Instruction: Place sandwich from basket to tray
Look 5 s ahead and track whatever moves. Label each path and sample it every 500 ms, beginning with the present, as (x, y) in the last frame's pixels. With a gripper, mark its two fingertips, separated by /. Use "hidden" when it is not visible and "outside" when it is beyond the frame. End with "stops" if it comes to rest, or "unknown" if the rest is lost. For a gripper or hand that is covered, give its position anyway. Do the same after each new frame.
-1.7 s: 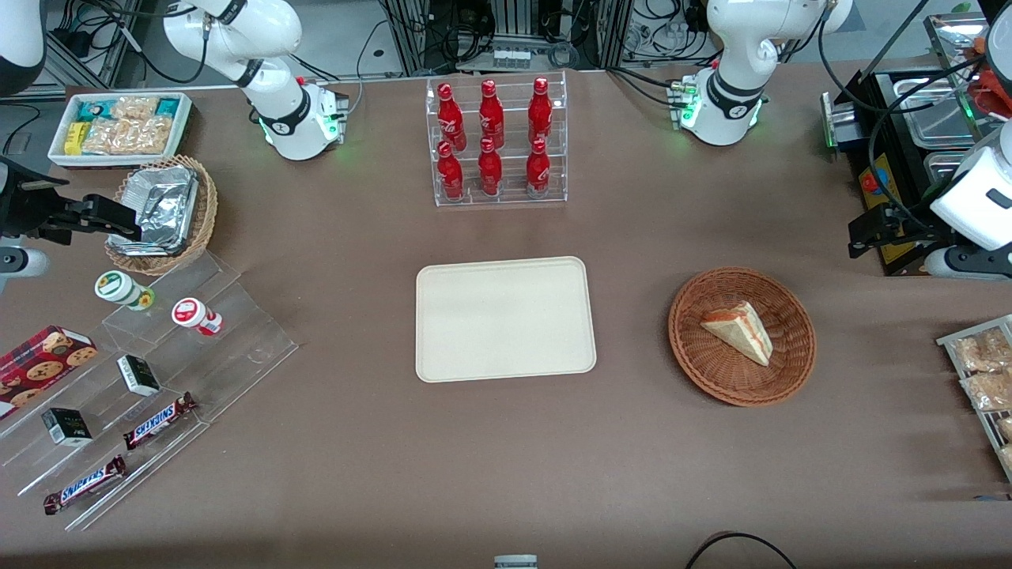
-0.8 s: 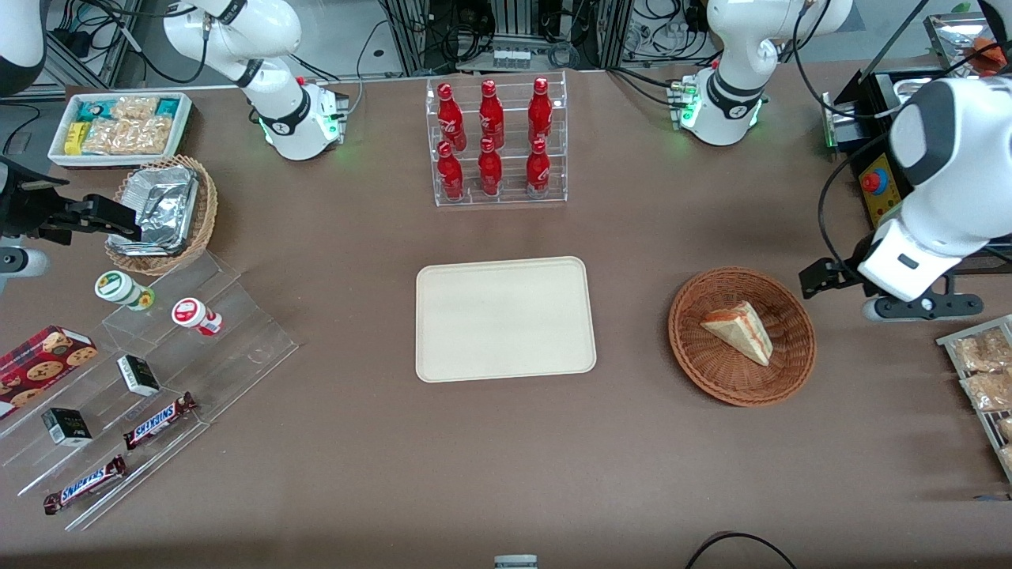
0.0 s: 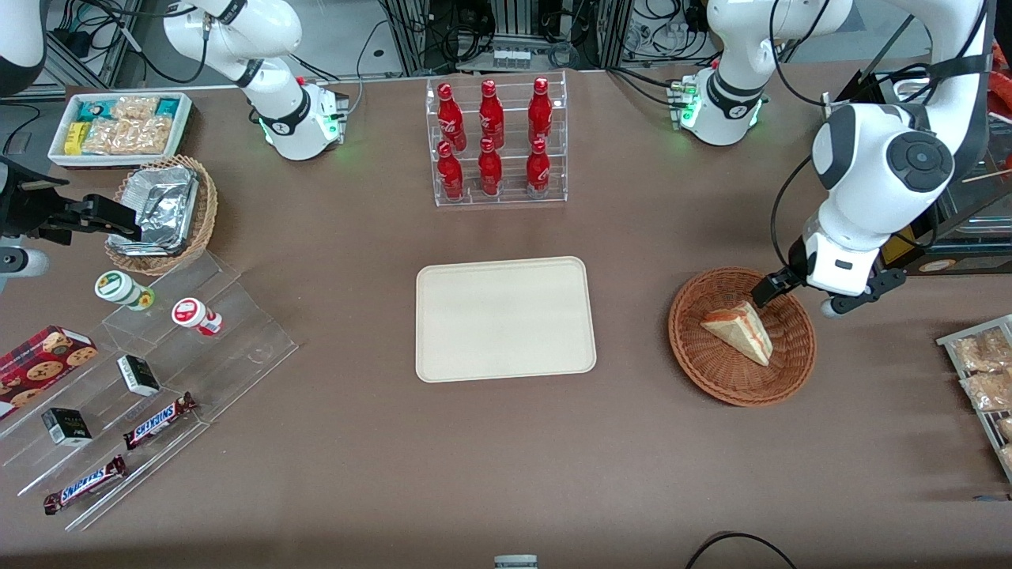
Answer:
triangular sandwich: (740, 332) (740, 333) (740, 333) (740, 333) (740, 335) (741, 337) (741, 338) (742, 341) (700, 330) (648, 315) (552, 319)
gripper: (760, 303)/(800, 283) (759, 306)/(793, 280) (737, 316)/(764, 287) (732, 315)/(759, 286) (728, 319)/(754, 290) (733, 325)/(758, 296) (729, 332)/(751, 306) (738, 332)/(745, 323) (750, 323)/(756, 319) (649, 290)/(657, 288) (535, 290)/(543, 289)

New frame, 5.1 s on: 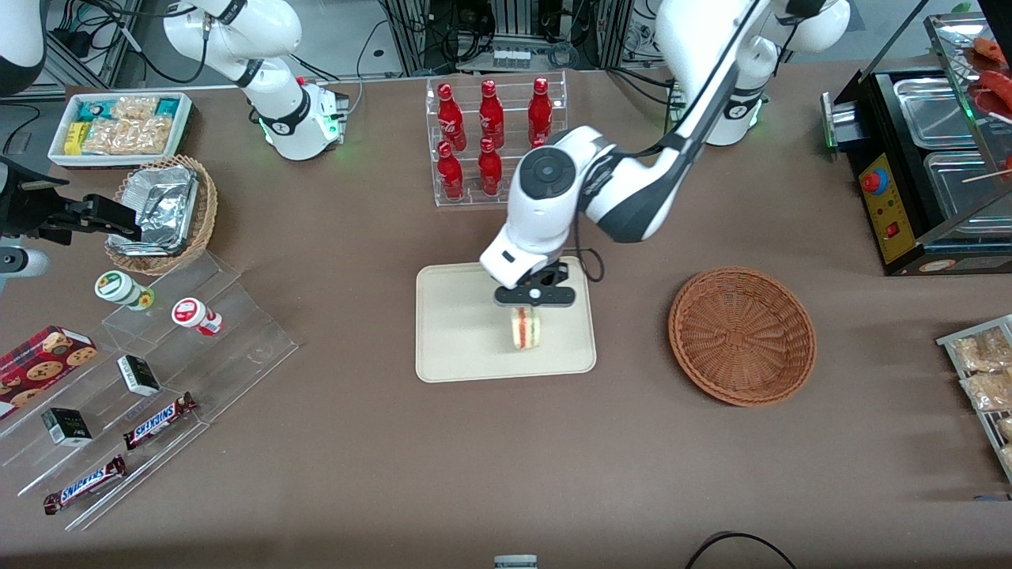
triangular sandwich: (525, 321) (496, 324) (494, 321) (496, 318) stops
gripper: (520, 292)/(528, 292) (496, 296)/(503, 297) (494, 294)/(501, 295) (493, 290)/(500, 290) (496, 292)/(502, 292) (492, 292)/(509, 293) (470, 292)/(513, 295) (493, 283)/(543, 280) (575, 279)/(631, 274) (676, 281)/(735, 281) (769, 264)/(831, 269)

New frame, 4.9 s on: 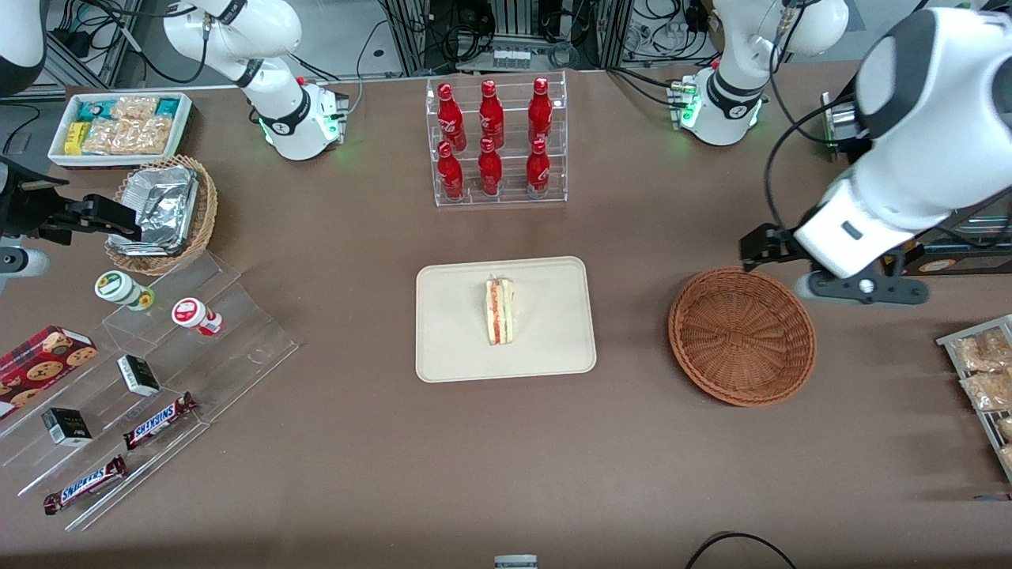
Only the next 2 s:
gripper: (750, 266)/(812, 272) (811, 257)/(873, 262) (817, 256)/(878, 261) (828, 236)/(893, 244) (836, 223)/(902, 230)

